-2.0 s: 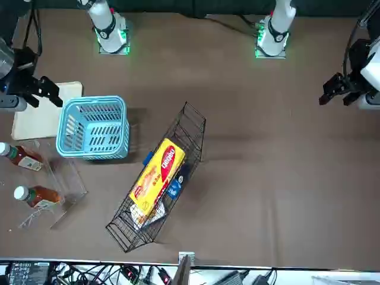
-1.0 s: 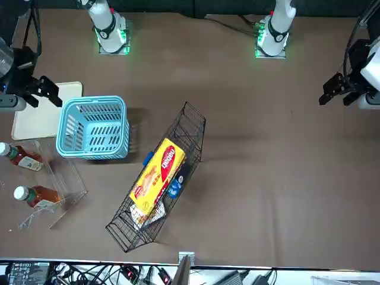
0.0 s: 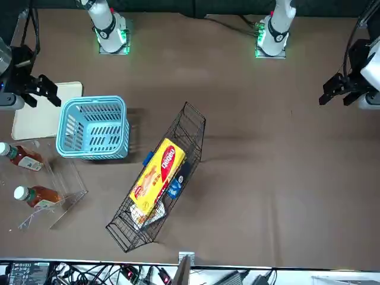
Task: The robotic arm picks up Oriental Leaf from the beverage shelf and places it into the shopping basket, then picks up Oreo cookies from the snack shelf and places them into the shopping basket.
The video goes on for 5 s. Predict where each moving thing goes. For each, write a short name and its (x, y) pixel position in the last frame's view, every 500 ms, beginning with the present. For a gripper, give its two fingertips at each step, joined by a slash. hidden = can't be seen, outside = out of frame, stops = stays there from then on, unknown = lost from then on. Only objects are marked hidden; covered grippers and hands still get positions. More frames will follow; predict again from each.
left gripper: (59, 105)/(35, 106) (49, 109)/(25, 110) (25, 118)/(0, 120) (0, 129)/(0, 134) (0, 135)/(0, 145) (0, 139)/(0, 153) (0, 141)/(0, 158) (6, 143)/(0, 161) (12, 144)/(0, 163) (18, 146)/(0, 165) (21, 147)/(2, 165)

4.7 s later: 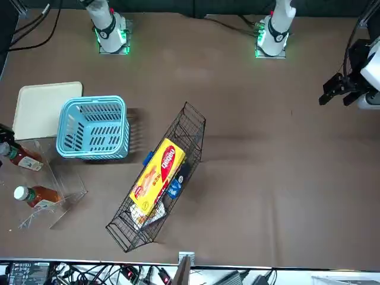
Oriental Leaf tea bottle: (23, 157) (23, 157) (23, 157) (23, 157) (23, 158) (19, 156) (10, 143) (12, 125) (34, 114) (57, 114) (73, 122)
left gripper: (20, 147)/(1, 166) (22, 147)/(3, 165) (23, 147)/(5, 165) (21, 148)/(6, 163) (19, 149)/(8, 162) (13, 146)/(4, 158) (4, 129)/(0, 140) (4, 110)/(0, 121) (26, 101)/(16, 111) (53, 103)/(42, 111) (72, 114)/(61, 119)

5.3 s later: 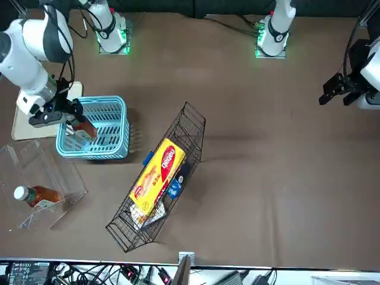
Oriental Leaf tea bottle: (83, 127) (88, 131) (91, 134) stops
left gripper: (82, 119)/(71, 124) (88, 125)/(78, 130) (89, 126)/(80, 132) (87, 126)/(71, 132) (72, 116)/(51, 120) (66, 112)/(44, 116) (78, 108)/(56, 118) (91, 103)/(74, 122) (100, 109)/(79, 128) (108, 116)/(92, 138) (119, 121)/(106, 145)

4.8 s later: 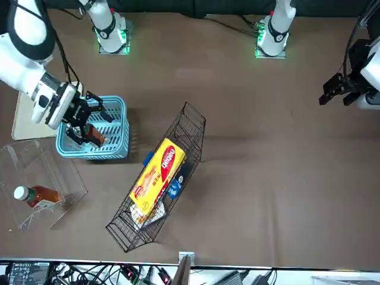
left gripper: (112, 121)/(99, 144) (126, 122)/(113, 145) (127, 125)/(115, 147) (135, 132)/(122, 154) (143, 138)/(130, 161) (149, 144)/(137, 166) (153, 147)/(140, 169) (156, 151)/(144, 172) (157, 154)/(145, 174) (156, 156)/(146, 174) (155, 158)/(146, 172)

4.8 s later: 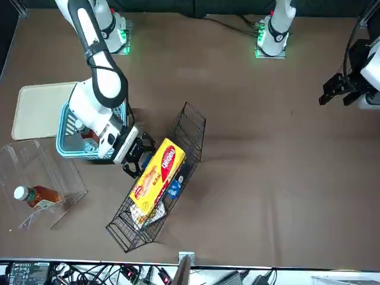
blue Oreo cookie box: (161, 176) (161, 176) (161, 177) (161, 177) (160, 177) (154, 175) (140, 168) (124, 151) (104, 142) (85, 134) (71, 120)
left gripper: (155, 158)/(146, 172) (155, 158)/(146, 172) (154, 159)/(145, 173) (154, 159)/(145, 173) (153, 159)/(143, 174) (148, 156)/(138, 172) (135, 147)/(125, 166) (121, 129)/(109, 148) (101, 121)/(86, 139) (80, 112)/(65, 130) (66, 98)/(48, 114)

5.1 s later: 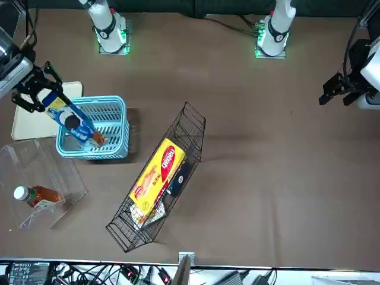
blue Oreo cookie box: (69, 117) (74, 110) (79, 103) (84, 96) (93, 111) (102, 126) (106, 131) stops
left gripper: (64, 95)/(46, 111) (71, 93)/(55, 105) (78, 90)/(64, 99) (85, 88)/(72, 93) (95, 103)/(82, 108) (104, 118)/(92, 123) (109, 124)/(97, 129) (111, 125)/(99, 130) (111, 128)/(96, 133) (103, 127)/(84, 132) (92, 119)/(70, 122)

